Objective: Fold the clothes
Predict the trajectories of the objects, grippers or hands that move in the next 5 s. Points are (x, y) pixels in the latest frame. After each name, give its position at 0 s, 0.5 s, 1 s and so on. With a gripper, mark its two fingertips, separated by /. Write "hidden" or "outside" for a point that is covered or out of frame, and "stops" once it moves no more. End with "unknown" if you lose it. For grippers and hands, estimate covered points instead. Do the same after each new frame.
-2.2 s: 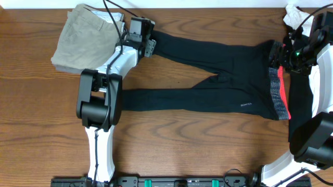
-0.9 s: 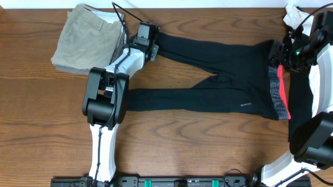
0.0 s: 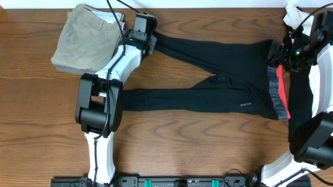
robot's left gripper: (141, 37)/(143, 37) (139, 37)/(142, 38) (138, 37)/(148, 41) (141, 39)/(150, 43) (142, 43)/(152, 47) (145, 43)/(149, 45) (144, 43)/(146, 44) (138, 29)/(139, 29) (89, 21)/(104, 21) (85, 32)/(110, 30) (87, 30)/(115, 30)
robot's right gripper: (268, 63)/(284, 69) (268, 63)/(284, 69) (268, 64)/(284, 70) (267, 64)/(284, 70) (267, 64)/(284, 70) (267, 64)/(284, 70) (267, 64)/(283, 70) (267, 64)/(283, 70) (267, 63)/(284, 69) (270, 50)/(287, 56) (270, 46)/(291, 49)

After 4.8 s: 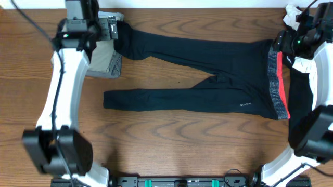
black leggings with red-trimmed waistband: (220, 76) (220, 76) (221, 73) (223, 65) (223, 62) (223, 63) (223, 63) (223, 63) (222, 63) stops
robot's left gripper: (85, 25)/(112, 24) (91, 35)/(118, 35) (91, 36)/(118, 36) (91, 36)/(118, 36) (91, 37)/(118, 36) (84, 46)/(113, 43) (86, 78)/(115, 71) (104, 99)/(126, 93) (114, 101)/(127, 97) (120, 92)/(120, 92) (112, 80)/(113, 80)
robot's right gripper: (273, 43)/(295, 49) (267, 45)/(288, 48) (276, 41)/(278, 41) (284, 28)/(284, 28) (280, 30)/(300, 33) (292, 25)/(321, 30) (284, 64)/(310, 73) (279, 76)/(303, 85) (271, 86)/(292, 94) stops

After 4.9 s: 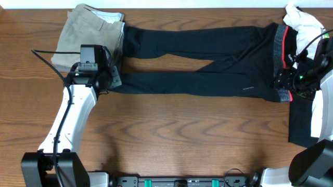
black leggings with red-trimmed waistband: (220, 61) (219, 61) (218, 62) (218, 62) (218, 62) (218, 64) (216, 72) (214, 79) (213, 84) (214, 77) (219, 70)
robot's left gripper: (114, 78)/(114, 78) (108, 84)/(109, 84) (107, 86)/(108, 86) (105, 86)/(106, 86) (105, 86)/(105, 86) (105, 85)/(105, 85) (103, 89)/(104, 89) (96, 100)/(97, 100) (95, 91)/(96, 91) (103, 59)/(104, 59) (114, 34)/(115, 34)
robot's right gripper: (271, 85)/(292, 93) (272, 89)/(293, 97) (274, 91)/(291, 100) (274, 95)/(289, 104) (274, 97)/(286, 105) (276, 99)/(279, 101) (288, 106)/(288, 106) (303, 116)/(303, 116) (310, 113)/(310, 113) (308, 91)/(308, 91) (297, 69)/(297, 69)

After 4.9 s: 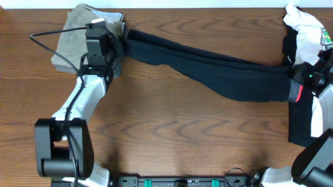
stack of folded khaki and grey trousers: (90, 42) (90, 42) (90, 42) (90, 42) (86, 42) (81, 41) (78, 40) stops
robot's left gripper: (111, 37)/(112, 37) (121, 28)/(122, 28) (125, 26)/(125, 26) (123, 35)/(131, 34) (118, 50)/(138, 47) (112, 44)/(133, 42) (111, 39)/(132, 37) (123, 37)/(143, 38) (124, 41)/(143, 42) (129, 48)/(136, 48) (128, 55)/(129, 55)
robot's right gripper: (300, 72)/(300, 72) (293, 63)/(293, 63) (294, 60)/(294, 60) (288, 51)/(304, 61) (284, 59)/(303, 72) (281, 59)/(301, 71) (278, 60)/(298, 71) (278, 61)/(298, 72) (278, 61)/(297, 72) (278, 61)/(297, 73) (274, 61)/(294, 72)

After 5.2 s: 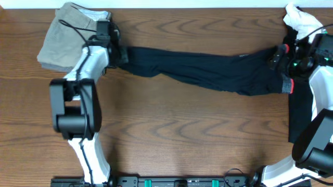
black leggings with red-trimmed waistband: (216, 71) (205, 72) (199, 73) (195, 73) (203, 74) (209, 74) stops
robot's left gripper: (121, 58)/(122, 58) (110, 49)/(110, 49) (101, 51)/(102, 51) (101, 46)/(101, 46) (135, 52)/(135, 52) (166, 63)/(167, 63) (186, 65)/(187, 66) (193, 67)/(194, 68) (195, 64)/(196, 65) (189, 61)/(211, 71) (162, 59)/(185, 65)
robot's right gripper: (268, 60)/(287, 70) (263, 66)/(263, 66) (255, 71)/(255, 71) (253, 74)/(253, 74) (253, 74)/(253, 74) (253, 74)/(253, 74) (253, 74)/(253, 74) (253, 74)/(253, 74) (253, 74)/(253, 74) (253, 74)/(253, 74) (250, 71)/(263, 75)

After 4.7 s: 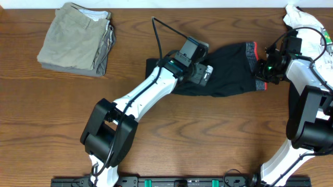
black leggings with red-trimmed waistband: (210, 74) (210, 74) (210, 74) (209, 74) (211, 74) (219, 72) (215, 71) (195, 68) (175, 70) (162, 78) (158, 81)
robot's left gripper: (186, 63)/(208, 73) (142, 52)/(167, 56) (110, 57)/(135, 55) (104, 60)/(129, 57) (104, 60)/(129, 57) (104, 60)/(129, 57) (104, 60)/(129, 57) (105, 62)/(129, 58) (105, 61)/(129, 58) (97, 58)/(122, 53) (92, 58)/(116, 53)
robot's right gripper: (253, 75)/(253, 75) (256, 64)/(272, 70) (251, 69)/(265, 73) (240, 72)/(252, 72) (251, 72)/(251, 72) (269, 79)/(269, 79) (250, 55)/(250, 55) (201, 48)/(202, 48) (174, 51)/(175, 51) (145, 75)/(157, 67) (145, 75)/(158, 66)

